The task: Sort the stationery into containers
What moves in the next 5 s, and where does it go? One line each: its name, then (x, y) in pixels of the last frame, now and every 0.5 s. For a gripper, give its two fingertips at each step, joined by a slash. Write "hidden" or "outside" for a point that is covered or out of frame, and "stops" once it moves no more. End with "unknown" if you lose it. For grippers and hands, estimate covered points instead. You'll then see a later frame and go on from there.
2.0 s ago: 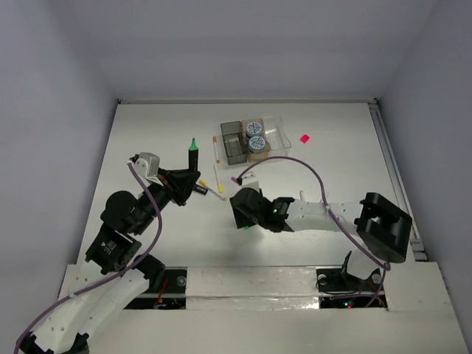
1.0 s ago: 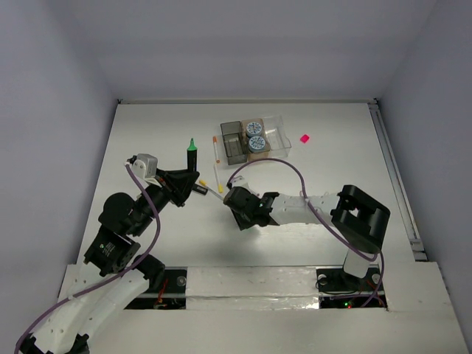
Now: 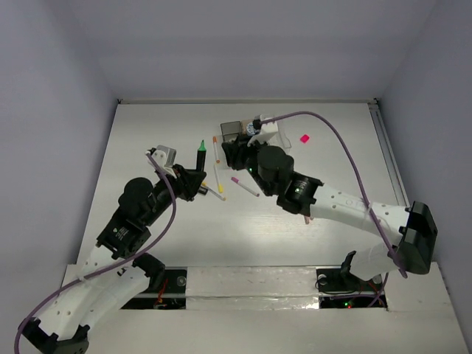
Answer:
green highlighter with black body: (201, 160) (203, 161) (201, 161) (198, 159) (196, 159) (196, 160) (195, 161) (194, 165) (194, 170) (193, 176) (194, 180)
green highlighter cap: hidden hidden (201, 133) (198, 135) (198, 139) (197, 145) (196, 147) (195, 151) (195, 156) (194, 164) (196, 170)
left gripper: (206, 174)/(203, 172) (208, 175)/(204, 172) (206, 174)/(202, 172) (204, 173)/(201, 171) (202, 172)/(198, 170) (201, 173)/(197, 171) (200, 175)/(196, 173) (199, 178)/(195, 176) (199, 182)/(195, 180) (199, 189)/(195, 187) (199, 193)/(196, 190)
right gripper: (222, 145)/(227, 143) (206, 117)/(212, 117) (195, 124)/(201, 124) (193, 127)/(199, 126) (192, 130)/(198, 129) (192, 136)/(198, 135) (191, 140)/(197, 138) (191, 143)/(197, 142) (190, 149)/(196, 147) (190, 156)/(196, 155) (192, 162)/(198, 160)

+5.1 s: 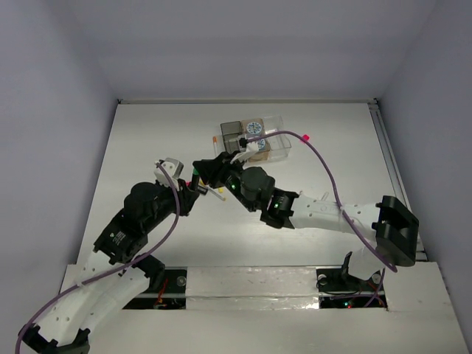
green highlighter with black body: (195, 181) (194, 183) (192, 183) (178, 165) (154, 124) (181, 146) (202, 162) stops
green highlighter cap: (197, 171) (197, 173) (196, 171) (179, 150) (147, 107) (179, 131) (203, 149) (204, 149) (205, 149) (206, 149) hidden
left gripper: (200, 194)/(196, 191) (197, 195)/(193, 192) (193, 195)/(190, 191) (183, 177)/(179, 174) (169, 134)/(164, 136) (192, 159)/(187, 158) (210, 178)/(205, 176) stops
right gripper: (192, 163)/(198, 161) (193, 168)/(199, 166) (191, 170)/(197, 168) (190, 194)/(197, 192) (203, 244)/(210, 238) (220, 199)/(231, 190) (211, 153)/(230, 136) (194, 158)/(212, 142) (191, 162)/(210, 146) (191, 155)/(207, 141) (191, 150)/(203, 138)

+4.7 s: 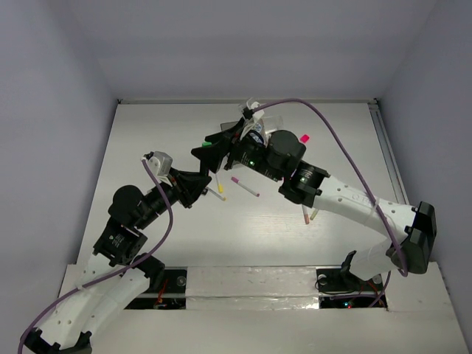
green highlighter with black body: (205, 163) (205, 163) (205, 164) (205, 165) (206, 166) (207, 166) (207, 167) (209, 165) (212, 163) (215, 157) (226, 142)
green highlighter cap: (206, 149) hidden hidden hidden hidden hidden hidden (212, 150) hidden (215, 141) (224, 132)
left gripper: (212, 178)/(207, 176) (212, 178)/(208, 176) (212, 179)/(208, 177) (212, 181)/(208, 179) (212, 182)/(208, 179) (212, 183)/(207, 180) (212, 183)/(207, 180) (216, 181)/(211, 178) (220, 178)/(215, 176) (225, 171)/(220, 169) (234, 155)/(229, 154)
right gripper: (191, 151)/(205, 138) (190, 149)/(202, 138) (190, 147)/(199, 139) (191, 148)/(197, 141) (193, 148)/(200, 142) (195, 148)/(202, 142) (196, 148)/(203, 143) (196, 152)/(205, 147) (195, 151)/(211, 144) (226, 141)/(247, 135) (255, 161)/(278, 155)

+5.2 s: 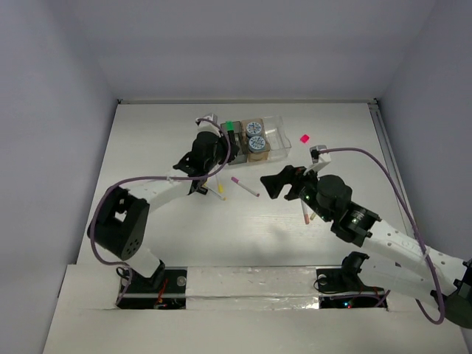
green highlighter with black body: (231, 136) hidden hidden hidden (235, 146) (235, 146) (235, 146) (235, 146) hidden (235, 146) (235, 146)
green highlighter cap: (229, 125) (232, 131) (233, 136) (234, 137) (235, 138) (235, 138) (235, 138) (235, 138) hidden (235, 138) (235, 138)
pink highlighter with black body: (195, 187) (195, 187) (195, 187) (195, 187) (195, 187) (195, 187) (195, 187) (197, 182) (206, 169) (213, 163) (213, 166)
left gripper: (238, 148)/(234, 148) (241, 151)/(235, 150) (234, 150)/(226, 150) (212, 143)/(204, 146) (191, 153)/(183, 158) (180, 176)/(173, 179) (179, 176)/(172, 179) (184, 178)/(174, 179) (199, 183)/(179, 176) (213, 184)/(186, 172) (221, 181)/(195, 167)
right gripper: (260, 178)/(285, 171) (269, 176)/(294, 171) (267, 176)/(289, 170) (251, 179)/(267, 167) (221, 183)/(227, 166) (189, 187)/(182, 168) (191, 189)/(180, 174) (194, 183)/(190, 173) (201, 167)/(202, 161) (207, 159)/(212, 156) (208, 161)/(213, 158)

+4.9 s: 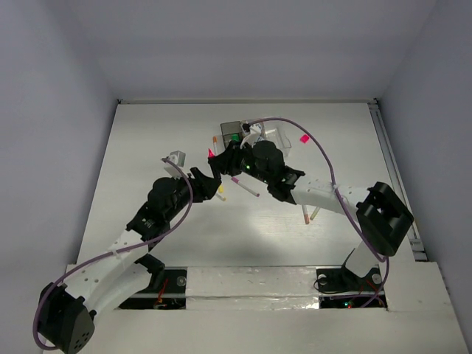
pink highlighter with black body: (214, 165) (212, 167) (212, 169) (217, 176) (224, 187) (229, 193) (232, 196) (232, 197) (232, 197) (233, 197) (239, 198)
pink highlighter cap: (305, 139) (305, 139) (305, 139) hidden hidden (305, 139) (304, 139) (303, 138) (302, 137) (302, 143) (268, 145)
left gripper: (221, 182)/(195, 167) (221, 177)/(195, 164) (220, 179)/(201, 170) (224, 187)/(213, 181) (232, 198)/(225, 194) (236, 205)/(231, 201) (238, 209)/(233, 205) (239, 210)/(234, 206) (239, 210)/(234, 206) (240, 210)/(235, 206) (245, 210)/(240, 206)
right gripper: (208, 161)/(213, 158) (206, 163)/(211, 160) (206, 164)/(211, 161) (238, 157)/(245, 157) (290, 144)/(300, 148) (298, 134)/(310, 139) (297, 134)/(309, 139) (297, 134)/(308, 138) (297, 135)/(307, 137) (298, 140)/(307, 142) (264, 139)/(269, 148)

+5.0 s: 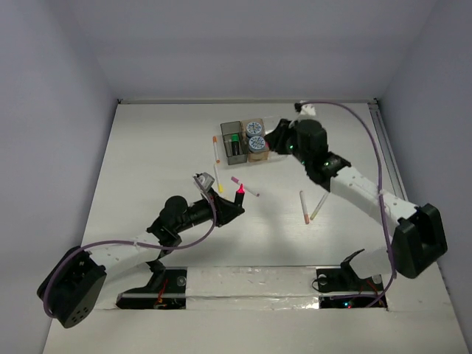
pink highlighter with black body: (239, 198) (240, 189) (242, 186) (240, 185) (239, 186) (238, 187) (237, 188) (236, 192) (236, 192) (237, 193) (233, 197)
pink highlighter cap: (268, 145) (251, 160) (242, 167) (240, 172) (238, 177) (237, 178) (236, 180) (236, 183) (236, 184) (237, 184) (234, 189)
left gripper: (245, 210)/(240, 206) (247, 202)/(242, 197) (248, 198)/(243, 194) (247, 198)/(242, 194) (245, 198)/(240, 194) (244, 198)/(239, 195) (244, 200)/(238, 196) (243, 203)/(238, 199) (243, 204)/(238, 200) (243, 204)/(238, 201) (239, 208)/(234, 205)
right gripper: (264, 139)/(269, 148) (246, 154)/(252, 159) (237, 161)/(242, 164) (235, 165)/(240, 169) (234, 170)/(239, 174) (233, 172)/(238, 175) (232, 174)/(237, 177) (233, 176)/(238, 179) (234, 177)/(239, 180) (235, 178)/(240, 181) (231, 183)/(236, 186)

